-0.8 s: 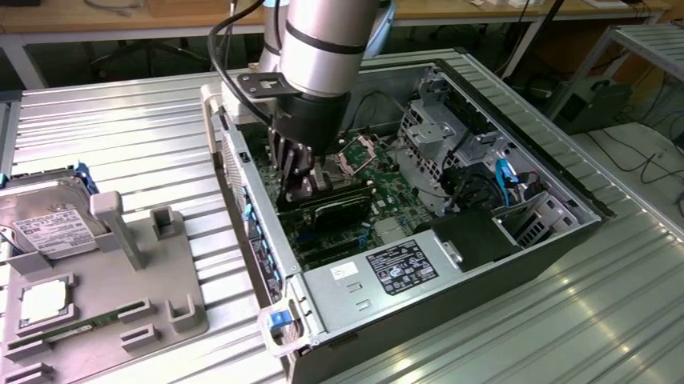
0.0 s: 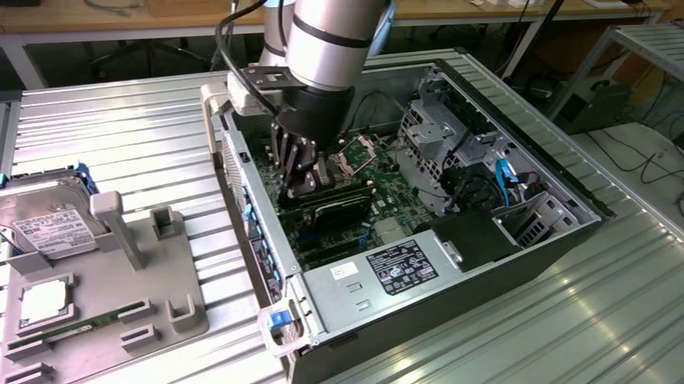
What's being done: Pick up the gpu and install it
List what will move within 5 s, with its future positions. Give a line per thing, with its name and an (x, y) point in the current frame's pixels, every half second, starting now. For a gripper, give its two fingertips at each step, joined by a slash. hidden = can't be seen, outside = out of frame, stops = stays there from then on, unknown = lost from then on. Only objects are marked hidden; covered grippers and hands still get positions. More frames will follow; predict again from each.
gripper: (288, 204)/(288, 204) (280, 204)/(280, 204) (280, 203)/(280, 204) (280, 203)/(280, 204) (278, 204)/(278, 204) (277, 204)/(277, 205) (275, 205)/(275, 205) (272, 206)/(273, 206) (274, 209)/(274, 209) (278, 208)/(278, 208) (283, 207)/(283, 207)

